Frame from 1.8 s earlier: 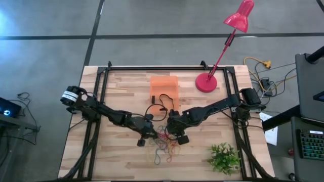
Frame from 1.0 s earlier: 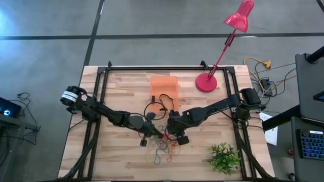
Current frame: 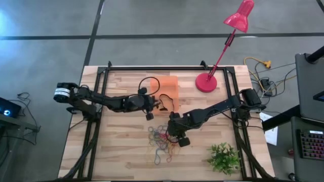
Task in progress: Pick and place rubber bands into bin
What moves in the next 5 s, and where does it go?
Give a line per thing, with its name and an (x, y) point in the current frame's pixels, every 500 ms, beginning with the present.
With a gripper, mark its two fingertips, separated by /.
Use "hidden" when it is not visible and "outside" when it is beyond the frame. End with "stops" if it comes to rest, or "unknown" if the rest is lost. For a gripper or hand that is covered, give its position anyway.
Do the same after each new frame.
robot's left gripper: (158, 101)/(159, 103) (154, 107)/(155, 112) (143, 117)/(143, 123) stops
robot's right gripper: (173, 135)/(172, 133) (167, 139)/(166, 137) (162, 135)/(161, 132) (158, 131)/(157, 130) stops

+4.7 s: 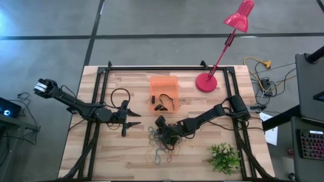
tan rubber band: (157, 136) (157, 136) (157, 136) (157, 134) (158, 125) (158, 116) (158, 106) (157, 98) stops
robot's left gripper: (141, 116)/(141, 122) (141, 116)/(141, 122) (141, 116)/(141, 122) (141, 116)/(141, 122) (141, 116)/(141, 122) (141, 116)/(141, 122) (141, 116)/(141, 122) (142, 122)/(141, 128) (152, 130)/(151, 135) (156, 128)/(155, 131) (157, 129)/(156, 132)
robot's right gripper: (157, 132)/(156, 130) (157, 132)/(156, 130) (156, 132)/(156, 131) (156, 130)/(156, 130) (158, 121)/(158, 121) (161, 96)/(161, 96) (165, 95)/(165, 94) (165, 105)/(165, 101) (172, 127)/(171, 123) (174, 133)/(173, 131) (174, 134)/(173, 132)

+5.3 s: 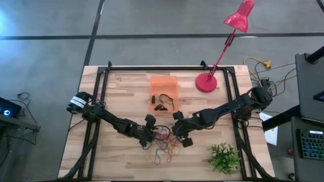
red rubber band: (160, 134) (160, 134) (158, 131) (158, 132) (159, 126) (159, 117) (160, 107) (158, 98) (158, 100) (160, 106) (160, 106)
blue rubber band: (160, 130) (160, 130) (159, 129) (158, 130) (159, 128) (159, 123) (160, 119) stops
yellow rubber band: (153, 142) (153, 142) (152, 141) (152, 141) (152, 140) (151, 137) (151, 135) stops
robot's left gripper: (158, 129)/(157, 132) (158, 130)/(158, 131) (158, 124)/(158, 124) (156, 131)/(156, 131) (159, 118)/(159, 118) (163, 114)/(163, 114) (161, 104)/(161, 104) (158, 86)/(158, 87) (158, 85)/(160, 91) (155, 102)/(154, 109) (158, 120)/(157, 126)

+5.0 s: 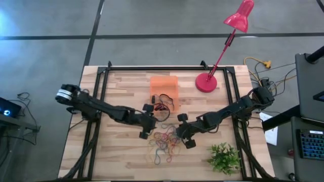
orange plastic bin: (164, 95) (164, 95) (164, 95) (164, 95) (164, 95) (161, 94) (159, 94) (159, 95) (159, 95) (159, 93) (159, 89)
robot's left gripper: (158, 120)/(157, 126) (159, 119)/(159, 126) (160, 118)/(160, 124) (160, 120)/(160, 126) (157, 122)/(157, 129) (155, 129)/(155, 135) (156, 128)/(155, 134) (157, 122)/(156, 128) (157, 117)/(157, 123) (155, 114)/(155, 120) (154, 109)/(154, 114)

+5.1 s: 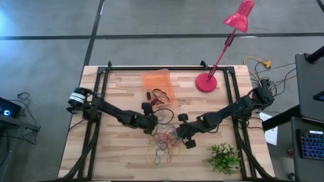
blue rubber band: (159, 117) (159, 116) (159, 116) (159, 117) (159, 117) (158, 120) (157, 122) stops
robot's left gripper: (156, 113)/(156, 118) (158, 120)/(158, 126) (159, 121)/(158, 128) (158, 116)/(158, 122) (157, 116)/(157, 122) (153, 125)/(153, 132) (145, 130)/(145, 136) (150, 127)/(150, 133) (151, 130)/(151, 136) (147, 133)/(147, 133) (149, 127)/(149, 127)

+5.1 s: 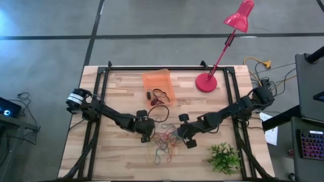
blue rubber band: (156, 124) (151, 127) (150, 120) (159, 99) stops
robot's left gripper: (150, 126)/(150, 126) (152, 120)/(152, 120) (153, 108)/(153, 108) (156, 93)/(156, 93) (156, 93)/(157, 97) (151, 107)/(151, 112) (144, 112)/(145, 117) (139, 110)/(140, 116) (140, 111)/(141, 117) (145, 114)/(145, 119) (146, 113)/(146, 119)
robot's right gripper: (178, 135)/(178, 133) (178, 135)/(178, 133) (178, 135)/(178, 133) (178, 135)/(177, 133) (178, 135)/(177, 133) (174, 127)/(174, 125) (172, 125)/(172, 123) (170, 127)/(169, 123) (169, 125)/(169, 125) (167, 124)/(167, 124) (164, 119)/(164, 119)

